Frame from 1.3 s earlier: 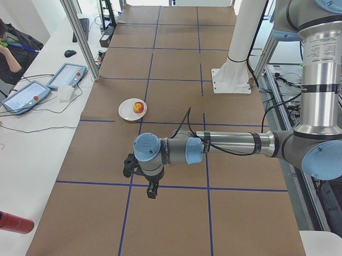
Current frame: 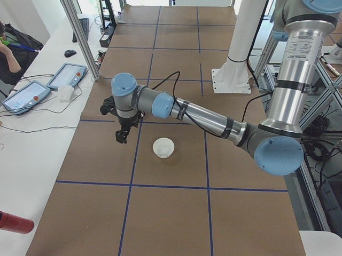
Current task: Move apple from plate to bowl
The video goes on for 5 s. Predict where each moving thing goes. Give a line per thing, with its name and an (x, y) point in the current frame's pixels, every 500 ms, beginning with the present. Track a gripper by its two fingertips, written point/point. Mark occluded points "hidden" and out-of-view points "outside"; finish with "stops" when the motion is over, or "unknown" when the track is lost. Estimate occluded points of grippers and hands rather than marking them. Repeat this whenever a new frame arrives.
red-yellow apple: hidden hidden hidden (138, 107) (138, 107) (138, 107) (138, 107) (137, 106) (136, 104) (138, 108) (147, 121)
robot's left gripper: (125, 142)/(136, 127) (139, 114)/(145, 101) (151, 101)/(153, 90) (148, 103)/(149, 93) (139, 110)/(140, 100) (137, 113)/(138, 102) (136, 113)/(137, 102) (136, 113)/(137, 103) (136, 112)/(137, 105) (135, 108)/(136, 100) (148, 125)/(149, 116)

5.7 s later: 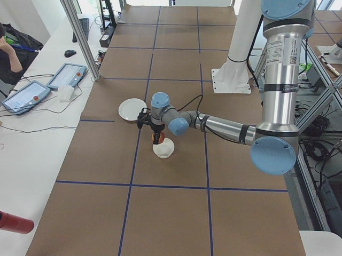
red-yellow apple: (159, 138) (161, 142) (162, 146) (159, 150) (159, 150) hidden hidden hidden hidden hidden hidden
robot's left gripper: (156, 146)/(158, 136) (159, 150)/(160, 140) (159, 151)/(161, 141) (160, 150)/(162, 137) (143, 150)/(149, 137) (133, 164)/(143, 149) (152, 192)/(157, 172) (159, 200)/(163, 179) (156, 198)/(160, 177) (156, 195)/(158, 175) (156, 194)/(159, 174)

